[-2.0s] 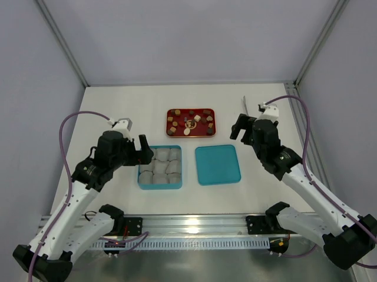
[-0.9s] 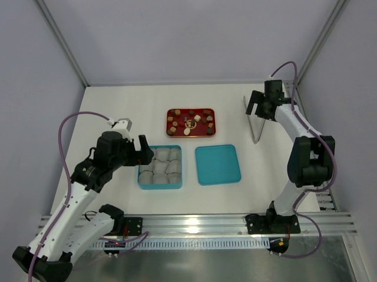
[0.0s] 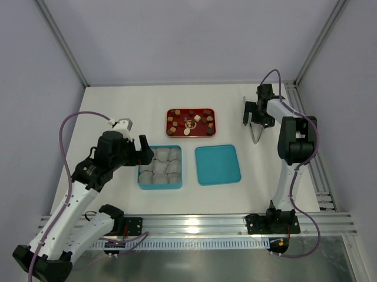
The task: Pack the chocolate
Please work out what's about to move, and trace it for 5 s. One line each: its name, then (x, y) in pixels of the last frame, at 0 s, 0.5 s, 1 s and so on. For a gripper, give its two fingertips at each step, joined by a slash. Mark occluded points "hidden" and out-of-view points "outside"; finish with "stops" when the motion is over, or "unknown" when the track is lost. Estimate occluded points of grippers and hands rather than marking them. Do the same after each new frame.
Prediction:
metal tongs: (255, 119) (254, 119) (254, 119) (254, 120) (252, 115) (242, 122) (218, 132) (203, 137) (197, 137) stops
robot's right gripper: (246, 125)/(264, 127) (247, 126)/(262, 127) (248, 126)/(261, 128) (250, 126)/(260, 127) (250, 121)/(261, 122) (238, 124)/(247, 124) (211, 137)/(220, 135) (200, 143)/(208, 141) (194, 142)/(202, 140) (194, 142)/(200, 140) (195, 139)/(200, 138)

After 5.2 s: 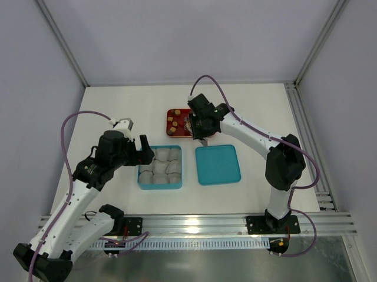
metal tongs: (197, 133) (193, 134) (180, 147) (166, 161) (164, 160) (164, 157) (185, 142) (205, 129) (202, 131) stops
white oval chocolate: (188, 127) (181, 124) (166, 138) (151, 153) (150, 156) stops
robot's left gripper: (133, 154)/(153, 153) (124, 152)/(146, 150) (111, 153)/(133, 147) stops
robot's right gripper: (195, 138)/(200, 137) (192, 138)/(198, 137) (174, 160)/(179, 157) (166, 166)/(171, 163) (163, 165)/(169, 162) (162, 164)/(170, 159) (190, 133)/(198, 131) (202, 135)/(209, 133) (200, 135)/(207, 134) stops

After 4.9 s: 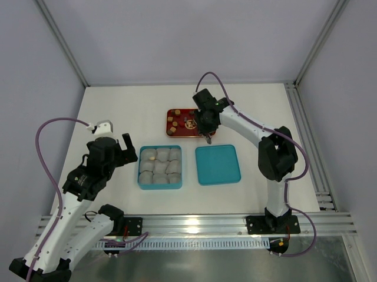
metal tongs: (201, 131) (202, 128) (196, 132) (188, 138) (179, 153) (178, 156) (177, 155) (179, 148) (191, 131) stops
dark oval chocolate: (193, 123) (194, 120) (185, 122) (173, 127) (164, 144) (163, 150) (161, 154) stops
robot's right gripper: (200, 134)/(205, 133) (201, 132)/(206, 132) (202, 130)/(206, 129) (188, 141)/(193, 139) (180, 157)/(184, 155) (178, 161)/(183, 159) (176, 162)/(183, 159) (179, 151)/(185, 148) (192, 131)/(199, 129) (192, 132)/(198, 130) (191, 134)/(197, 131)

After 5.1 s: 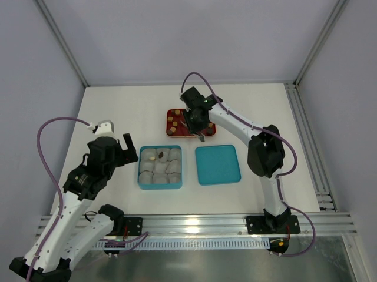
metal tongs: (193, 130) (194, 130) (195, 129) (193, 139) (191, 148) (190, 155) (190, 156) (189, 156) (190, 142) (187, 124) (186, 126)
red chocolate: (186, 124) (186, 123) (186, 122) (181, 131) (176, 139) (175, 147) (175, 148) (176, 157) stops
robot's right gripper: (191, 134)/(197, 131) (192, 133)/(197, 131) (194, 131)/(198, 130) (198, 130)/(202, 129) (193, 148)/(197, 146) (191, 159)/(195, 157) (189, 161)/(195, 158) (188, 161)/(195, 158) (189, 148)/(196, 145) (186, 129)/(193, 127) (184, 130)/(191, 127)

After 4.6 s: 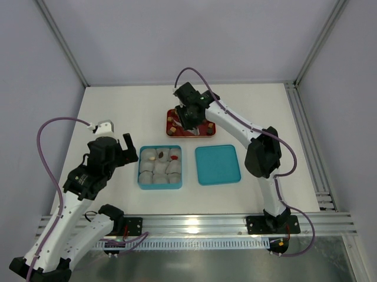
metal tongs: (186, 125) (186, 126) (186, 127) (187, 128) (184, 137) (181, 147) (176, 157) (169, 164) (167, 164) (169, 159) (174, 151)
round caramel chocolate: (175, 123) (176, 123) (176, 122) (177, 122) (171, 130) (165, 138) (159, 149) (152, 158) (149, 163) stops
robot's right gripper: (185, 130)/(191, 127) (184, 131)/(190, 128) (184, 132)/(190, 130) (186, 132)/(190, 131) (189, 127)/(193, 125) (189, 141)/(193, 139) (176, 163)/(180, 160) (168, 172)/(172, 169) (166, 174)/(170, 170) (164, 173)/(170, 168) (175, 155)/(181, 151)

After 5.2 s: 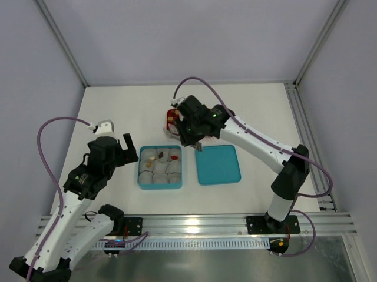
metal tongs: (183, 138) (209, 123) (211, 124) (211, 125) (211, 126) (211, 125) (210, 124) (197, 132) (185, 151) (178, 166) (177, 170)
brown square chocolate: hidden (204, 120) (204, 120) (204, 120) (203, 120) (202, 119) (201, 118) (184, 124) (168, 143) (161, 160) (161, 165)
robot's right gripper: (183, 143)/(190, 139) (208, 126)/(215, 124) (210, 128)/(216, 126) (209, 130)/(216, 128) (210, 131)/(215, 129) (210, 130)/(215, 129) (210, 128)/(215, 127) (200, 131)/(205, 130) (183, 159)/(187, 156) (180, 173)/(184, 170) (178, 176)/(182, 173)

